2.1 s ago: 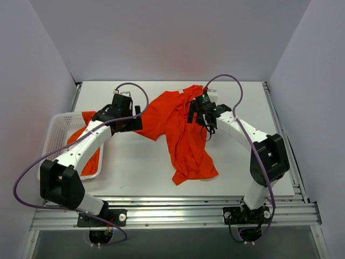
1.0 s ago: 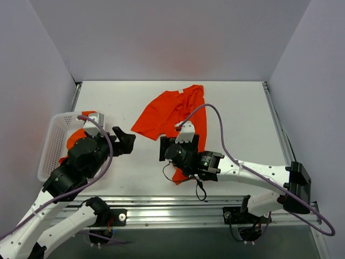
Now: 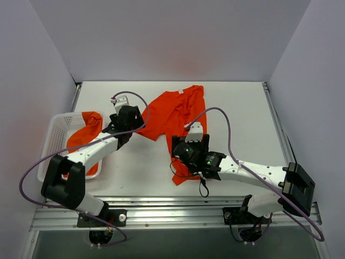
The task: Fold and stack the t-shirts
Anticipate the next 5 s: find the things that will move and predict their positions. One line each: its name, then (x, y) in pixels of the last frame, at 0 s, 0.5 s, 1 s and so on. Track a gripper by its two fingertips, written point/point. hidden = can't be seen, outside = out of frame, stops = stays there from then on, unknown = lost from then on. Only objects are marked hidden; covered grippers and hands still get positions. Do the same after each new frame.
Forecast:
orange t-shirt: (180, 131) (180, 131) (180, 131) (180, 131) (179, 131) (178, 131) (177, 132) (168, 145) (161, 138) (171, 143) (178, 139)
robot's left gripper: (126, 126)/(141, 121) (130, 131)/(142, 125) (136, 129)/(144, 124) (142, 124)/(142, 124) (138, 127)/(138, 127) (137, 128)/(137, 128) (134, 130)/(134, 130) (110, 104)/(110, 104) (77, 93)/(77, 93) (115, 78)/(115, 78) (135, 93)/(135, 93)
robot's right gripper: (176, 145)/(197, 144) (181, 151)/(202, 151) (183, 149)/(204, 149) (178, 167)/(197, 165) (168, 184)/(188, 182) (172, 181)/(181, 181) (179, 180)/(181, 180) (216, 130)/(218, 130) (275, 103)/(277, 103) (257, 101)/(259, 101) (232, 86)/(234, 86)

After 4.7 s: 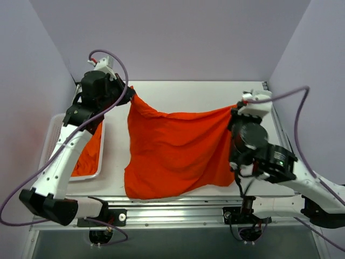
orange t-shirt: (177, 152) (178, 127) (193, 133) (199, 157) (184, 157) (174, 143) (171, 139) stops
robot's left gripper: (134, 91)/(134, 91) (136, 90)/(136, 90) (126, 89)/(126, 89) (104, 77)/(104, 77) (148, 100)/(148, 100) (139, 79)/(153, 77) (133, 88)/(150, 85) (143, 131)/(159, 128) (148, 131)/(163, 128) stops
robot's right gripper: (240, 104)/(242, 104) (250, 77)/(251, 77) (271, 88)/(273, 86) (285, 73)/(289, 71) (228, 106)/(230, 106) (229, 92)/(245, 98) (226, 93)/(244, 101) (212, 136)/(228, 143) (204, 139)/(216, 144) (206, 143)/(210, 144) (211, 143)/(213, 144)

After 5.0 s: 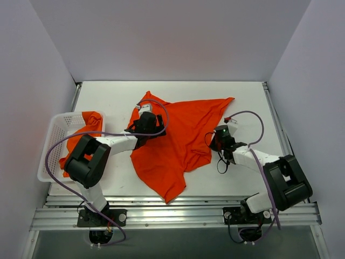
robot's left gripper: (149, 133)/(164, 130) (149, 133)/(164, 130) (149, 135)/(164, 132) (149, 134)/(164, 131) (150, 134)/(164, 131) (150, 134)/(164, 131) (150, 134)/(164, 131) (150, 134)/(164, 131) (141, 133)/(155, 129) (135, 133)/(149, 127) (132, 113)/(146, 108)
robot's right gripper: (211, 143)/(213, 144) (210, 143)/(215, 145) (203, 146)/(208, 148) (205, 145)/(212, 147) (204, 150)/(210, 152) (203, 152)/(208, 154) (206, 153)/(208, 154) (221, 143)/(222, 143) (240, 152)/(241, 153) (247, 153)/(257, 171) (219, 119)/(231, 127)

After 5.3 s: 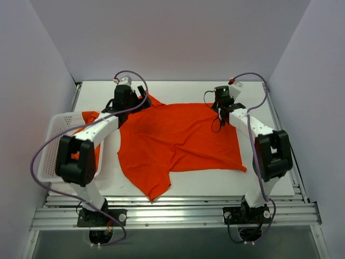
orange t-shirt: (174, 141) (174, 141) (174, 141) (175, 140) (175, 140) (175, 139) (175, 139) (176, 138) (176, 130) stops
robot's left gripper: (136, 107)/(151, 102) (147, 111)/(157, 107) (153, 106)/(162, 101) (161, 101)/(166, 98) (168, 89)/(171, 88) (157, 79)/(171, 75) (141, 98)/(144, 97) (145, 104)/(147, 103) (145, 95)/(147, 94) (137, 95)/(148, 89) (119, 67)/(132, 65)
robot's right gripper: (218, 106)/(219, 107) (222, 113)/(223, 114) (222, 112)/(223, 113) (225, 114)/(226, 114) (226, 113)/(226, 114) (225, 114)/(226, 114) (226, 114)/(227, 115) (231, 108)/(232, 109) (228, 99)/(229, 100) (228, 94)/(236, 101) (247, 76)/(261, 87)

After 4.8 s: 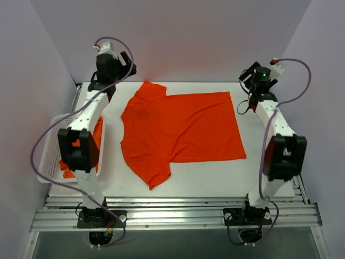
robot's left gripper: (120, 71)/(135, 65) (146, 132)/(161, 134) (144, 154)/(159, 149) (135, 193)/(151, 188) (137, 190)/(150, 183) (139, 187)/(152, 180) (143, 183)/(152, 178) (146, 180)/(146, 180) (132, 181)/(132, 181) stops
robot's right gripper: (245, 74)/(256, 84) (224, 109)/(244, 118) (217, 133)/(234, 146) (226, 142)/(240, 156) (228, 141)/(243, 155) (227, 142)/(242, 155) (226, 141)/(241, 154) (226, 141)/(241, 154) (224, 156)/(237, 167) (227, 162)/(236, 170) (230, 165)/(235, 170)

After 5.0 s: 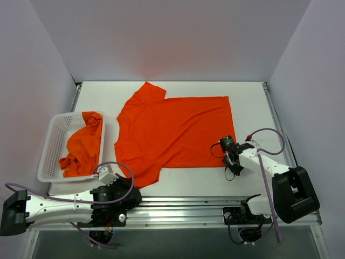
orange t-shirt: (170, 134) (170, 134) (170, 134) (171, 135) (171, 135) (171, 135) (172, 134) (172, 131) (173, 128) (173, 125) (173, 120)
robot's left gripper: (130, 179)/(130, 179) (130, 179)/(130, 179) (130, 178)/(130, 178) (131, 178)/(131, 178) (130, 176)/(130, 176) (126, 170)/(126, 170) (135, 157)/(135, 157) (133, 145)/(133, 145) (131, 140)/(131, 140) (134, 132)/(134, 132) (131, 121)/(131, 121)
robot's right gripper: (230, 165)/(235, 170) (232, 163)/(238, 168) (236, 164)/(240, 167) (239, 161)/(240, 162) (240, 161)/(241, 162) (241, 156)/(242, 157) (241, 143)/(242, 144) (237, 136)/(238, 137) (233, 129)/(234, 130) (232, 131)/(233, 132) (233, 124)/(234, 125)

